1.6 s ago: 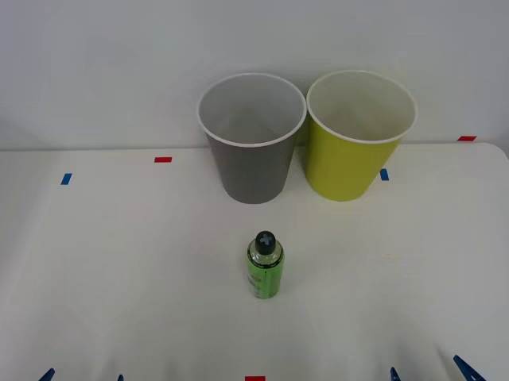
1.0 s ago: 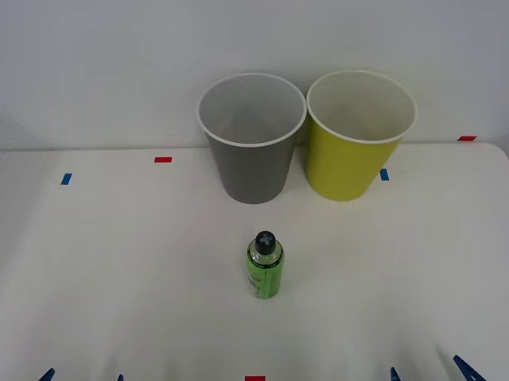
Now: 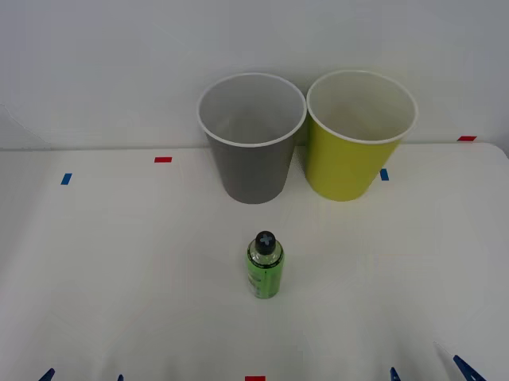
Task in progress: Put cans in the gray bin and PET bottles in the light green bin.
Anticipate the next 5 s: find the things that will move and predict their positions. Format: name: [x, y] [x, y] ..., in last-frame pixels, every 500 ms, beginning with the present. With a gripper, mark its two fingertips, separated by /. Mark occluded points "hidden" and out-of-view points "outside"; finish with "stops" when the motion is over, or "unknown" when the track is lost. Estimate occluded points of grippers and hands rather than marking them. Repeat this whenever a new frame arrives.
left gripper: [52, 369]/[121, 375] [52, 369]/[121, 375] [52, 369]/[121, 375] [56, 371]/[122, 377] [74, 346]/[138, 361] [124, 313]/[181, 344] [166, 287]/[218, 324] [196, 263]/[244, 302] [223, 251]/[270, 290] [240, 240]/[288, 279] [252, 233]/[300, 271]

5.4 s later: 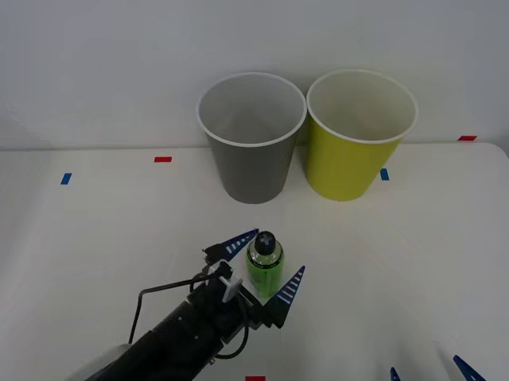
green-label PET bottle with black cap: [265, 267] [263, 269] [258, 265] [225, 241] [157, 206] [145, 168] [189, 81] [263, 25] [328, 8] [369, 8] [402, 11]
left gripper: [258, 229]/[305, 266] [255, 241]/[287, 259] [251, 238]/[279, 258] [218, 217]/[247, 233] [150, 182]/[182, 195] [138, 142]/[174, 157] [183, 56]/[219, 70] [260, 7]/[294, 15] [330, 0]/[364, 0] [372, 0]/[405, 0] [405, 0]/[438, 0]

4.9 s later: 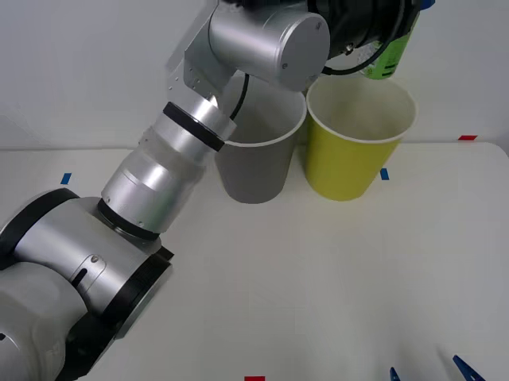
green-label PET bottle with black cap: [400, 10] [412, 19] [408, 24] [394, 51] [362, 136] [347, 158] [347, 158] [351, 159] [355, 158] [350, 159] [347, 158]
left gripper: [403, 0]/[436, 0] [416, 0]/[447, 0] [409, 0]/[440, 5] [377, 0]/[434, 10] [339, 2]/[402, 32] [272, 34]/[329, 69] [193, 91]/[252, 122] [136, 147]/[198, 173] [105, 190]/[167, 204] [61, 266]/[125, 276] [39, 329]/[106, 335]

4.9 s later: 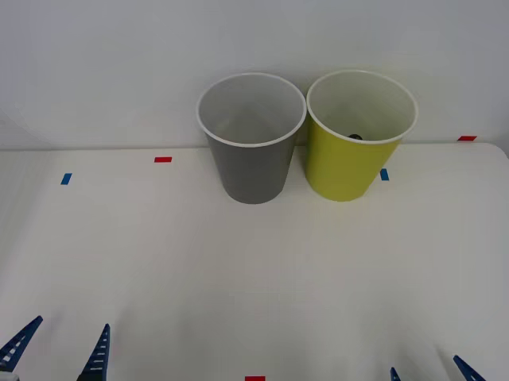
left gripper: [41, 317]/[107, 324] [34, 360]/[104, 363] [44, 379]/[113, 379] stops

